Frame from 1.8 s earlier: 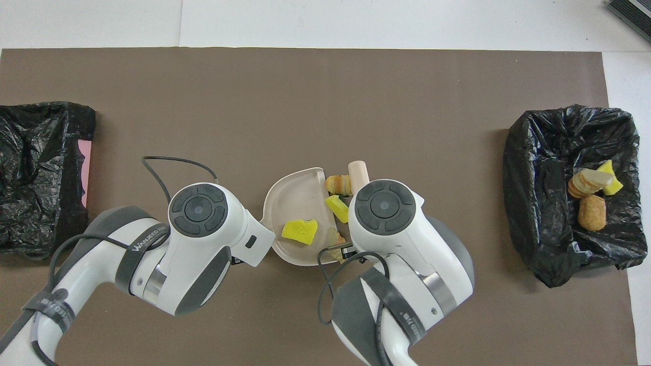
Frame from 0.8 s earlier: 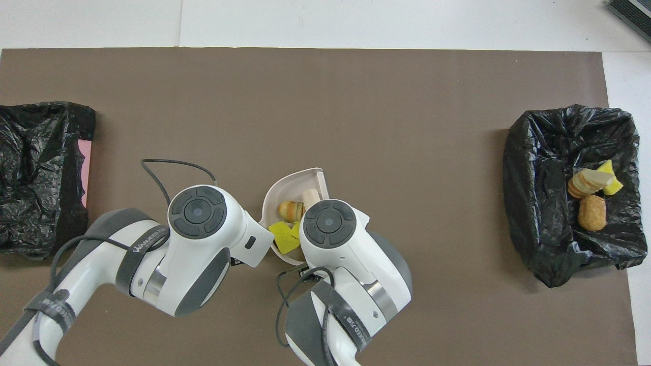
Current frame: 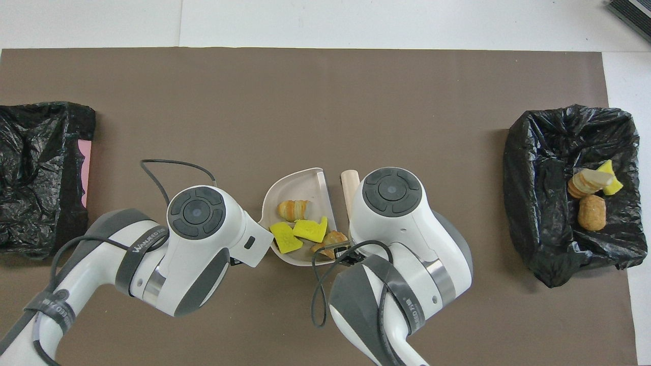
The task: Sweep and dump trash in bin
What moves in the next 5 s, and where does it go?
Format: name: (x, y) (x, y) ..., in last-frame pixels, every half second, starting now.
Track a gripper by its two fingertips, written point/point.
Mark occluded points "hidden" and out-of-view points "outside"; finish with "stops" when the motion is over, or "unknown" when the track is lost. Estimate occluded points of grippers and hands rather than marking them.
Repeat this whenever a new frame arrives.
beige dustpan: (288, 219) (285, 218) (285, 218) (255, 207) (233, 199) (164, 192) (59, 193) (8, 185) hidden hidden hidden
beige hand brush: (358, 231) (352, 259) (352, 258) (345, 266) (339, 272) (313, 292) (297, 294) stops
yellow sponge piece: (285, 238) (282, 236) (282, 236) (249, 224) (225, 216) (157, 212) (59, 219) hidden hidden hidden hidden
notched yellow sponge piece: (310, 229) (308, 228) (308, 228) (277, 218) (254, 211) (187, 205) (90, 205) (12, 198) hidden (3, 195) (2, 211)
striped bread roll: (293, 209) (291, 208) (291, 207) (262, 196) (241, 188) (175, 181) (74, 183) (2, 174) hidden hidden (19, 168)
small croissant piece: (332, 244) (326, 244) (325, 243) (296, 235) (273, 229) (209, 225) (116, 222) (38, 214) (16, 215) (27, 207) (43, 201)
robot's left gripper: (237, 238)/(234, 225) (234, 236)/(232, 224) (234, 236)/(231, 223) (206, 222)/(205, 209) (128, 208)/(128, 193) (1, 217)/outside outside outside outside outside outside
robot's right gripper: (374, 262)/(363, 264) (363, 282)/(352, 284) (363, 281)/(352, 283) (362, 283)/(351, 284) (330, 310)/(318, 311) (307, 317)/(296, 318) (306, 312)/(283, 314) (335, 273)/(292, 274) (388, 225)/(341, 230) (471, 177)/(422, 185) (569, 156)/(516, 163)

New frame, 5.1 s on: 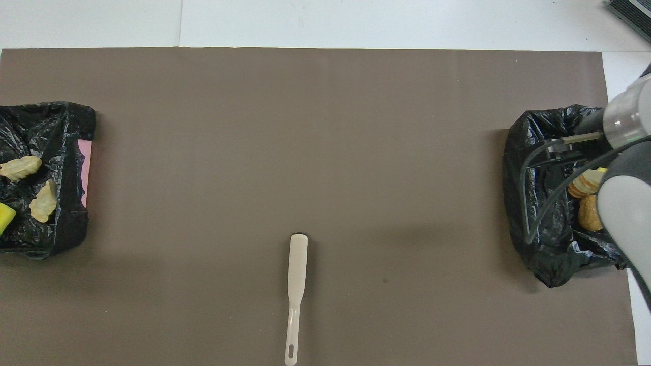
beige dustpan: hidden hidden hidden hidden (34, 152) (90, 144) (177, 134) (269, 126) (291, 134) (297, 141) (297, 141)
robot's left gripper: outside outside outside outside outside (85, 186)/(71, 177) (212, 175)/(197, 172) (285, 171)/(272, 171) (298, 183)/(285, 183) (298, 185)/(270, 184) (221, 171)/(176, 166)
robot's right gripper: (594, 155)/(541, 161) (629, 166)/(572, 167) stops

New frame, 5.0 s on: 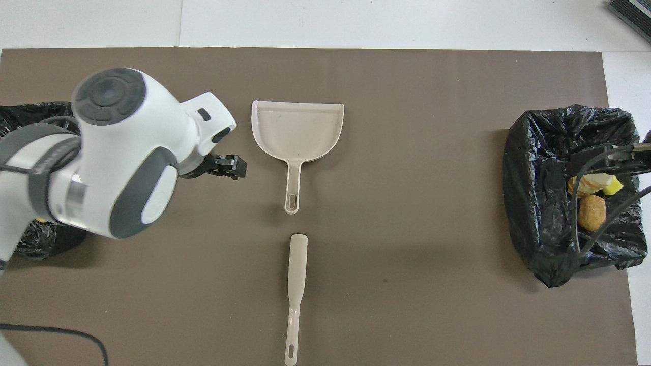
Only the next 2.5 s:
robot's left gripper: (226, 171)/(181, 167) (93, 165)/(39, 155) (13, 187)/outside (17, 184)/outside (19, 190)/outside (20, 188)/outside

